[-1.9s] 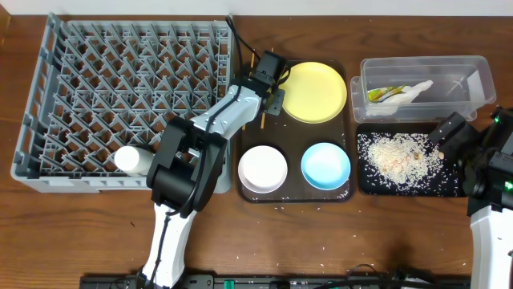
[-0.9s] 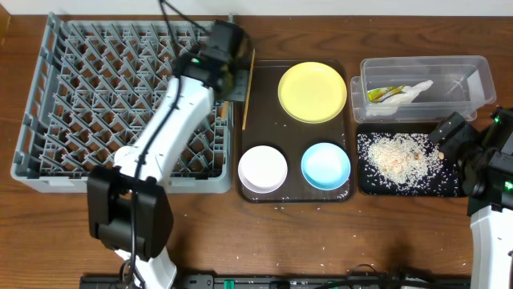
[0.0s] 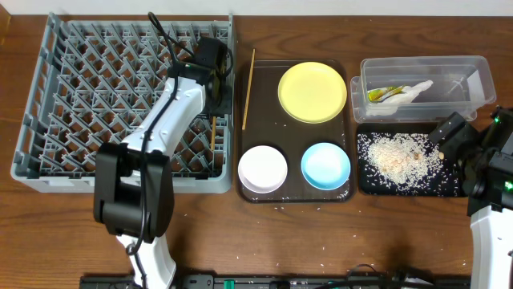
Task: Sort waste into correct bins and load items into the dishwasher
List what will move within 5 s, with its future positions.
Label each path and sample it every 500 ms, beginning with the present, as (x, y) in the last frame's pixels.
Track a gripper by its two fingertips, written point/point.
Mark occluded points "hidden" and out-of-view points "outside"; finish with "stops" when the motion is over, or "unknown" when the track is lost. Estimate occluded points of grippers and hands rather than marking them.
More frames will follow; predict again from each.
wooden chopstick: (248, 89) (248, 89) (250, 89) (255, 91) (251, 91) (210, 74) hidden (223, 107) stops
light blue bowl: (325, 166) (325, 166) (325, 166) (325, 166) (325, 166) (325, 166) (325, 166) (325, 166) (325, 166) (325, 166) (291, 151)
robot's left gripper: (213, 106)/(217, 106) (247, 84)/(264, 88) (244, 93)/(261, 97) (254, 102)/(260, 104) (257, 89)/(259, 90) (208, 88)/(211, 88) (214, 106)/(218, 106) (249, 102)/(261, 103) (303, 151)/(318, 158) (302, 149)/(314, 155) (311, 159)/(312, 159)

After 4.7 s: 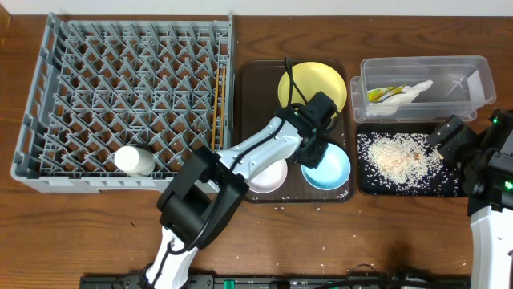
light blue bowl: (325, 166) (267, 140) (209, 115) (151, 89) (155, 94) (167, 96) (161, 93) (163, 92) (176, 102) (184, 109) (187, 111)
robot's left gripper: (306, 155)/(314, 159) (311, 159)/(312, 159) (222, 85)/(223, 86) (133, 83)/(134, 83) (139, 87)/(140, 88) (154, 88)/(154, 88) (140, 86)/(141, 87) (150, 85)/(154, 86) (162, 98)/(172, 102) (209, 105)/(219, 107) (165, 106)/(166, 106)

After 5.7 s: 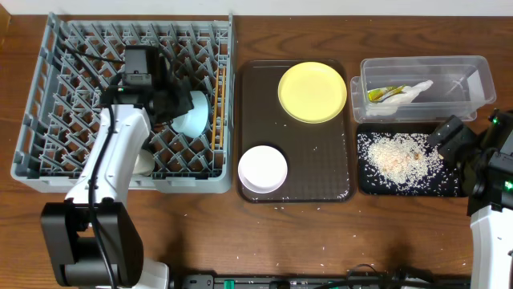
pale pink bowl: (263, 169) (263, 169) (263, 169) (263, 169) (263, 169) (263, 169) (263, 169) (263, 169) (268, 167) (289, 163) (295, 164)
robot's left gripper: (184, 101)/(185, 100) (198, 105)/(199, 105) (178, 111)/(179, 111) (200, 100)/(201, 100) (198, 114)/(199, 113) (192, 137)/(194, 136) (194, 130)/(195, 130) (210, 127)/(214, 126) (264, 158)/(265, 159) (314, 171)/(316, 172) (256, 139)/(278, 142)

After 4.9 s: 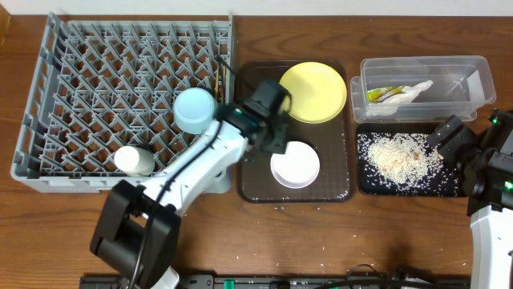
pale pink bowl: (295, 165) (297, 162) (274, 149) (156, 106) (93, 94) (84, 96) (82, 95) (93, 95) (110, 99) (122, 102) hidden
robot's left gripper: (262, 138)/(284, 142) (275, 161)/(280, 163) (265, 140)/(266, 141) (102, 88)/(103, 87) (79, 94)/(80, 94) (67, 95)/(68, 95) (66, 100)/(67, 100) (80, 94)/(81, 94) (106, 85)/(113, 87) (144, 86)/(147, 87) (95, 89)/(97, 88)

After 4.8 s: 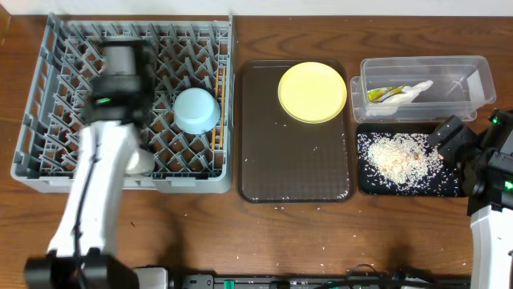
yellow plate: (313, 92) (313, 92) (313, 92) (313, 92) (313, 92) (313, 92) (313, 92) (311, 95) (305, 106) (298, 116) (297, 118)
robot's left gripper: (116, 83)/(118, 82) (107, 87)/(108, 87) (143, 104)/(144, 104) (154, 87)/(167, 84) (123, 99)/(125, 99) (123, 111)/(124, 111) (205, 82)/(230, 83) (303, 101)/(305, 101) (306, 129)/(307, 129) (301, 113)/(315, 116) (244, 131)/(274, 137)
robot's right gripper: (441, 126)/(475, 155) (441, 126)/(475, 155) (441, 126)/(475, 155) (441, 126)/(475, 155) (441, 126)/(475, 155) (441, 126)/(475, 155) (441, 126)/(475, 155) (441, 126)/(475, 155) (441, 126)/(475, 155) (391, 119)/(414, 135) (313, 127)/(335, 132)

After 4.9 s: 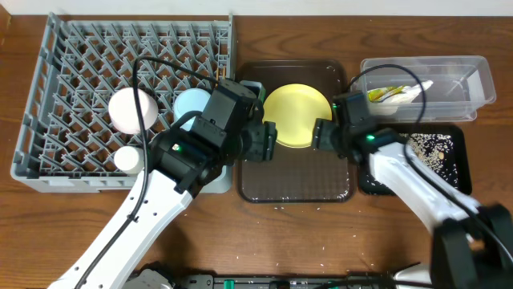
yellow plate: (297, 116) (293, 129) (322, 102) (263, 87) (205, 72) hidden hidden hidden (176, 69) (172, 71) (172, 71)
robot's left gripper: (246, 128)/(276, 134) (241, 133)/(271, 139) (241, 112)/(282, 114) (274, 117)/(282, 119) (206, 99)/(211, 100) (130, 54)/(135, 55) (155, 59)/(159, 60) (148, 56)/(166, 62) (132, 49)/(157, 52) (154, 95)/(188, 96) (141, 122)/(189, 126)
robot's right gripper: (315, 130)/(341, 135) (324, 139)/(324, 139) (357, 108)/(357, 108) (326, 108)/(327, 107) (317, 111)/(350, 111) (303, 130)/(337, 129) (303, 132)/(337, 131) (303, 134)/(338, 133) (304, 135)/(338, 135) (312, 121)/(350, 116) (326, 122)/(366, 114)

